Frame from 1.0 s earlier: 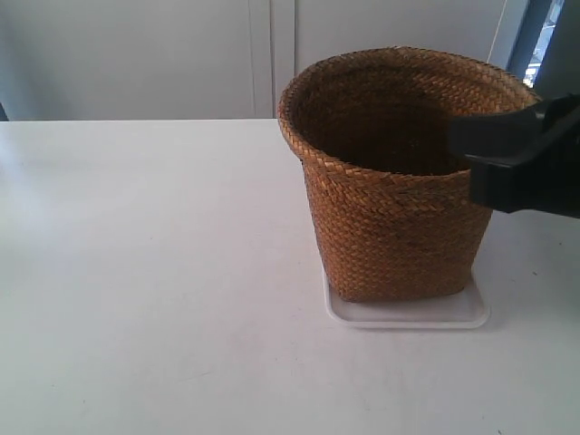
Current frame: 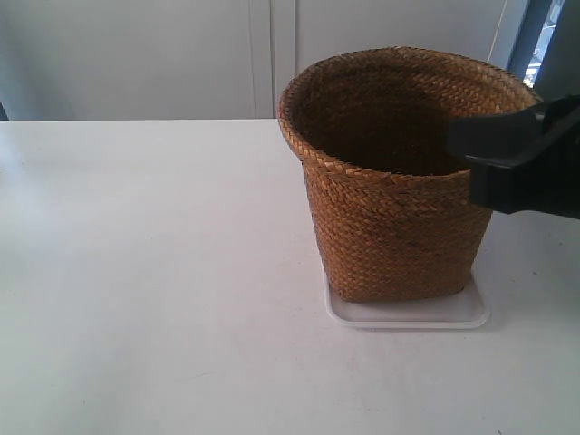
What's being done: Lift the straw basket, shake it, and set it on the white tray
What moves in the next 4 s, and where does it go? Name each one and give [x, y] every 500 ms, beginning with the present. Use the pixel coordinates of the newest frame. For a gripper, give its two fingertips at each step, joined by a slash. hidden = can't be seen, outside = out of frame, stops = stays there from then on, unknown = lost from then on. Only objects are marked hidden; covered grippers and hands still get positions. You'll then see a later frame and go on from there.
robot's right gripper: [449, 135]/[449, 135] [449, 135]/[449, 135] [449, 135]/[449, 135] [555, 192]/[555, 192] outside outside stops

